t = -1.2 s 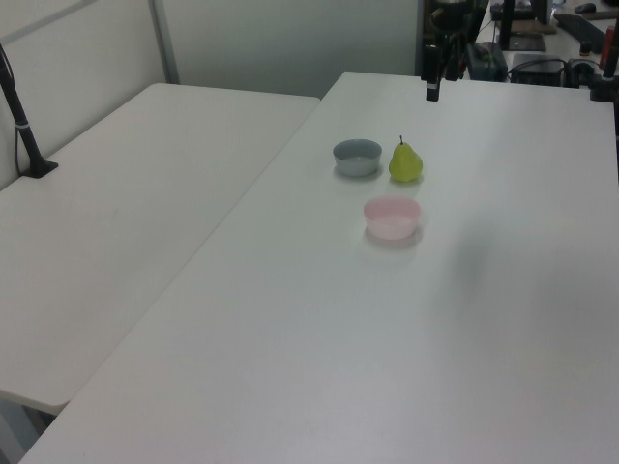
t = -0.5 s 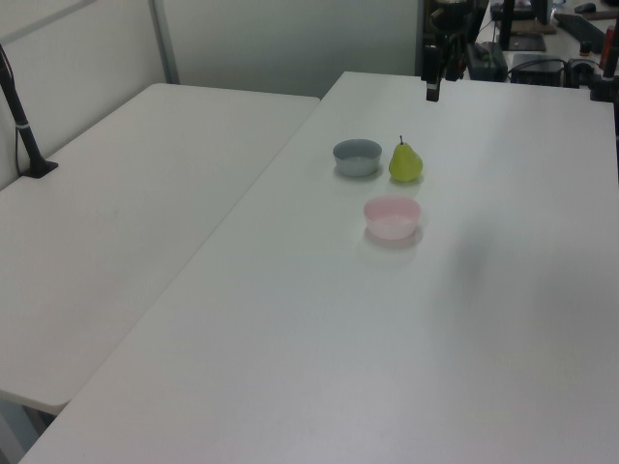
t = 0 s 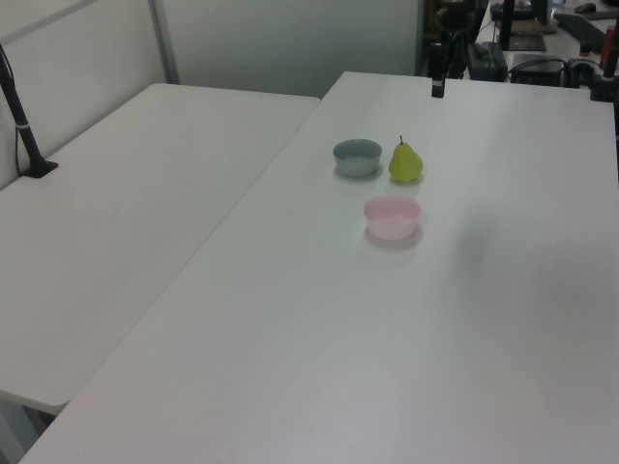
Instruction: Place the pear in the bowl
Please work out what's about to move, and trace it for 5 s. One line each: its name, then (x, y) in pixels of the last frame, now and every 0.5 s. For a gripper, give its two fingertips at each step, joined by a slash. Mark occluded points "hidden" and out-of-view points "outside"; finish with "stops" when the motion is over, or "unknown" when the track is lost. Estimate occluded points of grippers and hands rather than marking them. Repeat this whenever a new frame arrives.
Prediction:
green pear: (405, 163) (405, 163) (405, 163) (405, 164) (404, 162) (403, 146) (408, 118) (409, 135) (401, 167) (394, 197) (392, 208)
gripper: (453, 79)/(437, 97) (448, 79)/(435, 97) (427, 118)/(414, 136) (416, 152)/(406, 172) (411, 161)/(401, 180) (408, 150)/(399, 167) (419, 111)/(410, 128) (415, 131)/(406, 150) (410, 176)/(402, 197) (400, 197)/(392, 218) (398, 198)/(390, 220)

